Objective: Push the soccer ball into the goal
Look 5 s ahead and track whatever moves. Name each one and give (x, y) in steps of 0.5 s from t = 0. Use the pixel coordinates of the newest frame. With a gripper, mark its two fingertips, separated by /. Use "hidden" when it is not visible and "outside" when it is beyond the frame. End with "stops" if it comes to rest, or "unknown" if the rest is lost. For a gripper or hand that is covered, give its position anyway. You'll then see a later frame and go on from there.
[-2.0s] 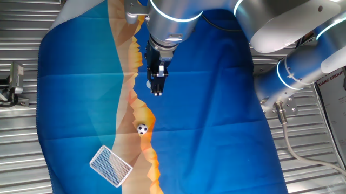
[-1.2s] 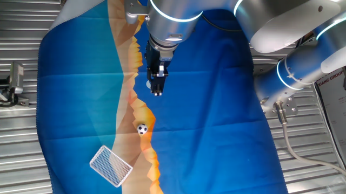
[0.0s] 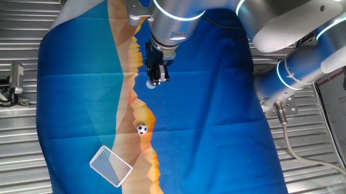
gripper: (153, 84)/(150, 71) (151, 78)/(151, 78) (152, 80)/(152, 80) (152, 87)/(152, 87) (151, 94)/(151, 94) (151, 98)/(151, 98) (152, 102)/(152, 102) (153, 104)/(153, 104) stops

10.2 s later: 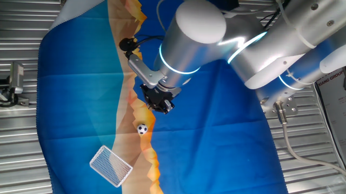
gripper: (150, 108)/(150, 108) (150, 108)/(150, 108) (150, 109)/(150, 109) (145, 112)/(145, 112) (145, 112)/(145, 112) (143, 113)/(143, 113) stops

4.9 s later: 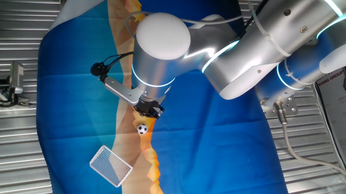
gripper: (142, 114)/(142, 114) (142, 114)/(142, 114) (142, 114)/(142, 114) (143, 114)/(143, 114) (148, 115)/(148, 115) (148, 117)/(148, 117) (146, 120)/(146, 120) (146, 121)/(146, 121) (146, 122)/(146, 122) (146, 122)/(146, 122) (144, 127)/(144, 127)

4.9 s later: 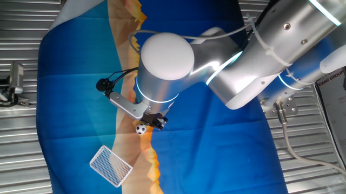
black and white soccer ball: (141, 129) (134, 130) stops
gripper: (145, 125)/(145, 125) (145, 128)/(145, 128) (144, 128)/(144, 128) (144, 127)/(144, 127) (142, 125)/(142, 125) (140, 123)/(140, 123) (139, 123)/(139, 123) (138, 123)/(138, 123) (137, 123)/(137, 123) (136, 123)/(136, 123) (134, 123)/(134, 123)

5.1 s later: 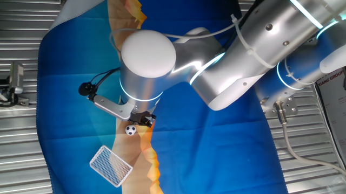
black and white soccer ball: (131, 130) (130, 130) (123, 131) (115, 131) stops
gripper: (134, 122)/(134, 122) (134, 122)/(134, 122) (132, 127)/(132, 127) (132, 127)/(132, 127) (133, 125)/(133, 125) (133, 121)/(133, 121) (128, 120)/(128, 120) (124, 120)/(124, 120) (118, 120)/(118, 120) stops

